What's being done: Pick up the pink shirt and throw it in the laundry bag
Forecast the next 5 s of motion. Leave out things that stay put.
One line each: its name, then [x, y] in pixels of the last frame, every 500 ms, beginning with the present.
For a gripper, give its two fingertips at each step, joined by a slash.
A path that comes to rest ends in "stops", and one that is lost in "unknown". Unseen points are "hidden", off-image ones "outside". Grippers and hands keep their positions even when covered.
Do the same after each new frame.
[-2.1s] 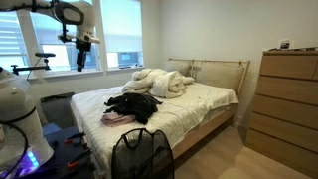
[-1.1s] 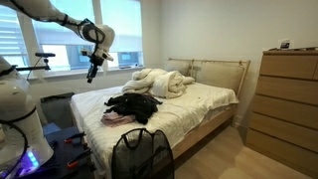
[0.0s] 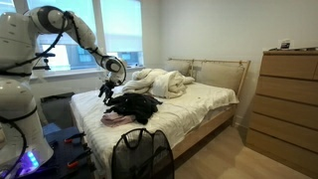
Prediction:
pink shirt: [118, 119] [118, 119] [118, 119] [118, 119] [118, 119] [118, 119] [118, 120] [119, 120] [117, 111] [115, 96] [112, 81]
gripper: [104, 102]/[100, 97] [108, 107]/[103, 103] [108, 112]/[102, 109] [109, 118]/[102, 116] [110, 121]/[102, 120] [114, 121]/[105, 121] [114, 123]/[106, 123] [113, 123]/[109, 123] [114, 115]/[112, 115] [111, 92]/[109, 92] [106, 70]/[105, 70]

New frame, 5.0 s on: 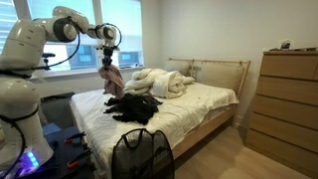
pink shirt: [112, 81] [116, 71] [120, 61] [117, 62] [113, 69] [113, 75] [119, 81] [125, 86] [131, 97] [136, 129] hidden
gripper: [106, 70]/[105, 70] [108, 58]/[108, 57] [109, 50]/[110, 49] [107, 46]/[108, 46] [103, 52]/[105, 51] [103, 57]/[105, 57] [107, 61]/[110, 60] [114, 65]/[116, 64] [118, 70]/[120, 69] [118, 71]/[124, 68] [116, 70]/[123, 66]

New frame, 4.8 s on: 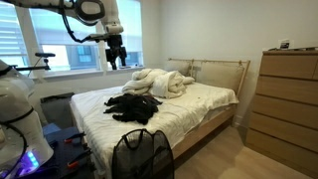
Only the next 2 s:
gripper: [116, 70]/[124, 66] [113, 72]/[118, 69] [110, 77]/[110, 75] [110, 79]/[109, 78] [110, 79]/[109, 78]

